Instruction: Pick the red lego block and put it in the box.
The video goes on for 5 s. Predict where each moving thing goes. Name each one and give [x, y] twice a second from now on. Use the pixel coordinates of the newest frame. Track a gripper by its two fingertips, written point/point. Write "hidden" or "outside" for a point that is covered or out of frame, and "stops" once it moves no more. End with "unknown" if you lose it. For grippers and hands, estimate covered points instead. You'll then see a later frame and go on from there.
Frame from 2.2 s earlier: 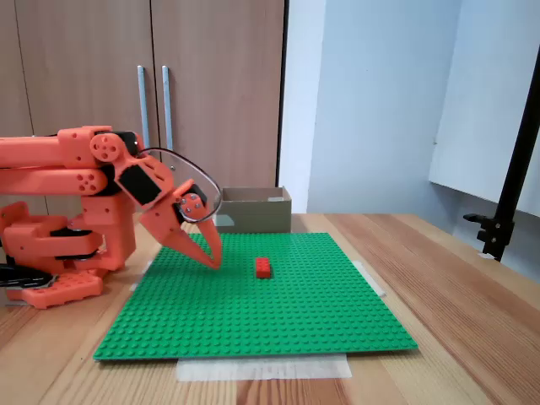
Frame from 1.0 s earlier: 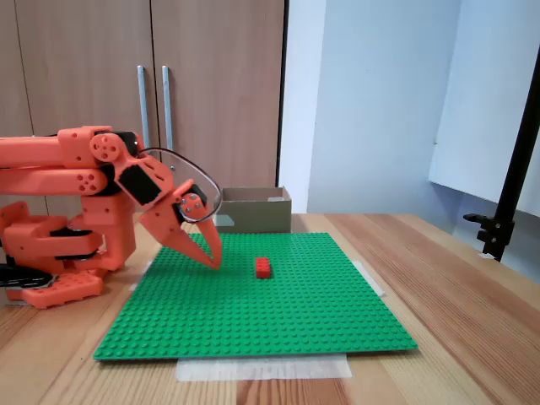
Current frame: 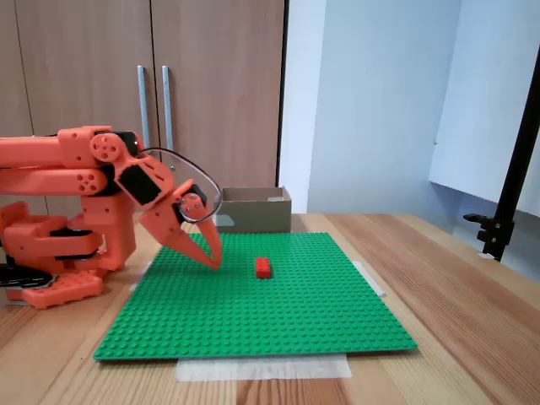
gripper: [209, 284]/[209, 283] [209, 284]/[209, 284] [209, 283]/[209, 283] [215, 267]/[215, 267] [222, 252]/[222, 252] [225, 248]/[229, 247] [223, 255]/[249, 253] [230, 257]/[267, 257] [237, 267]/[275, 267] [246, 268]/[284, 268] [246, 270]/[283, 269]

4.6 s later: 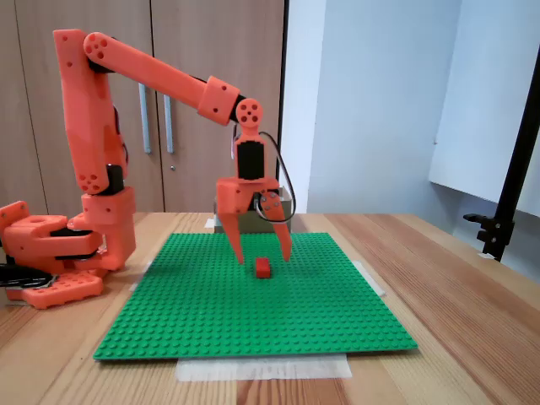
red lego block: [262, 267] [262, 267] [262, 267] [262, 267] [262, 267] [262, 267] [261, 267] [259, 263] [272, 235] [268, 204] [255, 186]
gripper: [246, 269]/[284, 268] [245, 270]/[282, 269] [250, 271]/[279, 269] [252, 273]/[278, 271] [250, 275]/[274, 274] [252, 276]/[271, 274] [255, 275]/[267, 274] [254, 271]/[265, 270] [268, 244]/[279, 243] [269, 207]/[279, 205] [253, 192]/[261, 190]

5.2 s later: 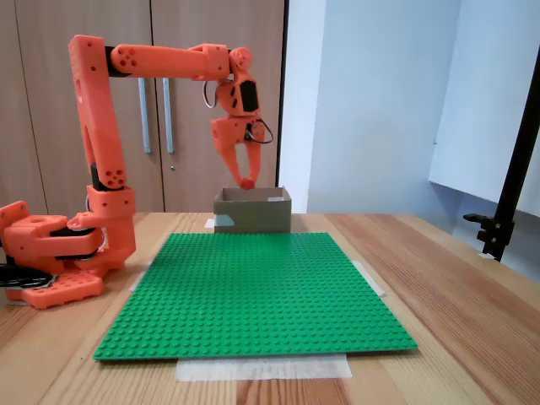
red lego block: [247, 183] [250, 171] [250, 178] [248, 187] [248, 192] [252, 198] hidden hidden hidden hidden hidden
gripper: [244, 189]/[252, 187] [247, 176]/[254, 173] [248, 181]/[255, 178] [242, 195]/[249, 193] [243, 196]/[249, 193] [248, 196]/[256, 194] [250, 196]/[258, 193] [257, 181]/[257, 181] [272, 198]/[272, 197] [255, 227]/[255, 227] [233, 243]/[233, 243]

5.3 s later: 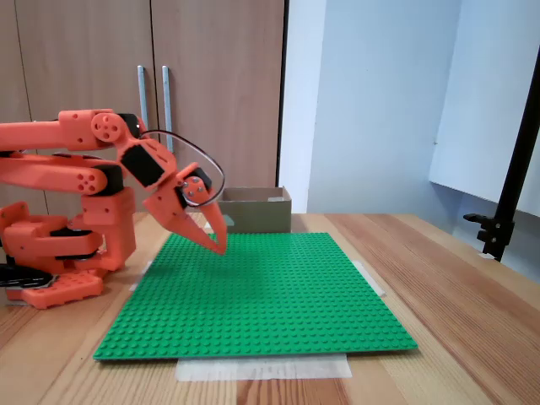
gripper: [224, 255]/[225, 255] [217, 270]/[217, 270] [215, 278]/[215, 278] [212, 284]/[212, 284] stops

